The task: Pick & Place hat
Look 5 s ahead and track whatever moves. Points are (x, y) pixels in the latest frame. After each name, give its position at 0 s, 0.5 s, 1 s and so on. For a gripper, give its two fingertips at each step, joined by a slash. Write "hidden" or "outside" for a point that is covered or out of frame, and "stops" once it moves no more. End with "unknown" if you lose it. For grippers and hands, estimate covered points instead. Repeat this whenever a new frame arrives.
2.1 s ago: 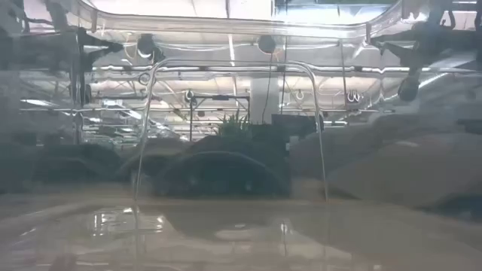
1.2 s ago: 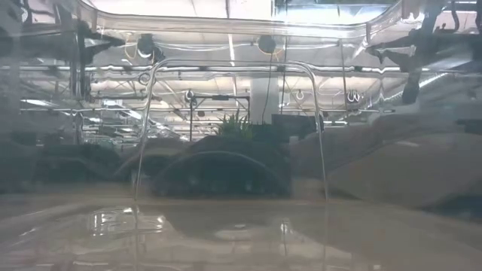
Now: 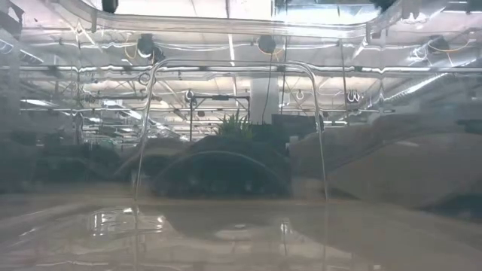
tan visor hat: (157, 160) (157, 160) (157, 160) (157, 160) (157, 160) (157, 160) (157, 160) (157, 160) (157, 160) (157, 160) (156, 146)
left gripper: (111, 13)/(108, 12) outside outside outside (185, 35)/(181, 34) (177, 67)/(172, 65) (179, 99)/(175, 98) (179, 124)/(175, 123) (175, 141)/(170, 139) (167, 148)/(162, 146) (159, 132)/(154, 131)
right gripper: (379, 13)/(383, 14) (352, 23)/(357, 23) (343, 26)/(351, 26) (343, 26)/(350, 26) (342, 26)/(349, 26) (345, 26)/(351, 26) (345, 25)/(352, 25) (329, 21)/(334, 22) (316, 18)/(320, 20) stops

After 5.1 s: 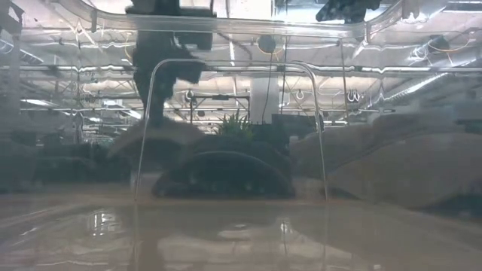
tan visor hat: (156, 143) (150, 118) (144, 93) (137, 86) (130, 110) (127, 137) (127, 150) stops
left gripper: (157, 128)/(153, 126) (148, 106)/(143, 104) (138, 84)/(134, 82) (130, 79)/(125, 77) (124, 102)/(119, 100) (124, 123)/(119, 121) (126, 125)/(121, 125) (124, 118)/(118, 123) (152, 73)/(146, 73) (146, 24)/(141, 23) (145, 8)/(140, 8)
right gripper: (316, 18)/(320, 20) (328, 21)/(334, 22) (340, 23)/(347, 23) (349, 25)/(357, 24) (352, 24)/(361, 23) (353, 24)/(361, 23) (353, 24)/(361, 23) (353, 24)/(361, 23) (333, 22)/(339, 23) (303, 20)/(309, 22) (265, 40)/(272, 43)

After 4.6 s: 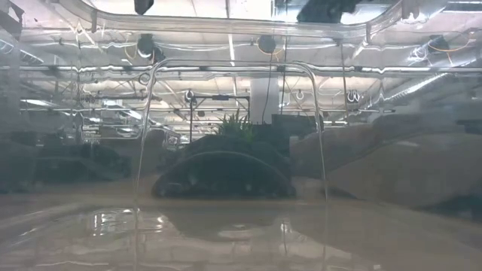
dark gray visor hat: (270, 151) (270, 151) (270, 151) (270, 151) (270, 151) (270, 151) (270, 151) (270, 151) (270, 151) (273, 147) (291, 111)
black hat with curved brim: (224, 168) (224, 168) (224, 168) (224, 168) (224, 168) (224, 168) (224, 168) (223, 168) (222, 168) (216, 168) (212, 169)
left gripper: (143, 14)/(138, 14) (145, 7)/(141, 6) outside outside outside (123, 2)/(120, 1) (121, 2)/(118, 1) (120, 1)/(117, 1) outside outside outside
right gripper: (297, 20)/(303, 22) (257, 45)/(264, 49) (240, 79)/(245, 83) (237, 115)/(242, 119) (242, 134)/(249, 137) (251, 147)/(259, 149) (261, 153)/(268, 154) (264, 151)/(271, 152) (266, 153)/(272, 154) (274, 145)/(279, 146) (297, 103)/(302, 103)

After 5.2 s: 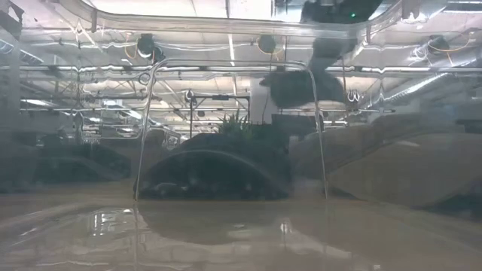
dark gray visor hat: (303, 89) (334, 99) (343, 122) (343, 123) (344, 137) hidden hidden hidden hidden hidden hidden
right gripper: (310, 78)/(315, 78) (343, 91)/(348, 92) (361, 118)/(367, 118) (360, 120)/(368, 120) (357, 125)/(376, 122) (361, 107)/(377, 106) (375, 117)/(390, 117) (371, 128)/(383, 129) (361, 138)/(371, 139) (359, 139)/(368, 141) (360, 124)/(367, 126)

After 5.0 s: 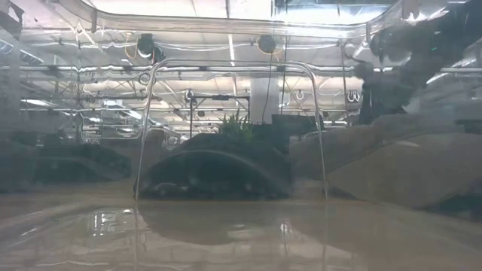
dark green visor hat: (80, 163) (80, 163) (80, 163) (80, 163) (80, 163) (80, 163) (80, 163) (80, 163) (79, 163) (74, 162) (106, 108)
left gripper: outside (113, 2)/(109, 2) (109, 35)/(104, 30) (83, 86)/(69, 83) (62, 129)/(53, 124) (64, 141)/(53, 137) (66, 150)/(56, 148) (66, 154)/(59, 152) (63, 154)/(58, 153) (61, 152)/(57, 150) outside
right gripper: (360, 124)/(367, 126) (383, 94)/(389, 95) (364, 51)/(370, 51) (356, 54)/(362, 54) (323, 20)/(328, 23) (332, 18)/(337, 21) stops

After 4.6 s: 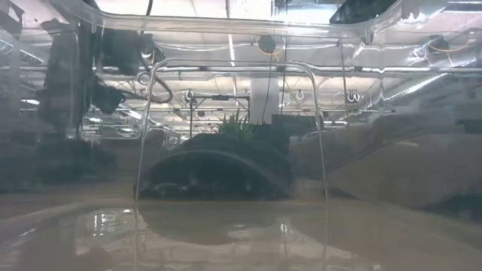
dark green visor hat: (73, 161) (114, 95) (155, 29) (188, 1) (191, 1) (190, 6) (210, 63) (230, 123) (233, 143) stops
right gripper: (330, 20)/(334, 23) (332, 18)/(336, 21) (334, 16)/(338, 19) (359, 16)/(363, 20) (403, 36)/(408, 35) (411, 41)/(416, 39) (412, 41)/(416, 40) (412, 41)/(416, 40) (412, 41)/(416, 40) (411, 43)/(416, 41) outside

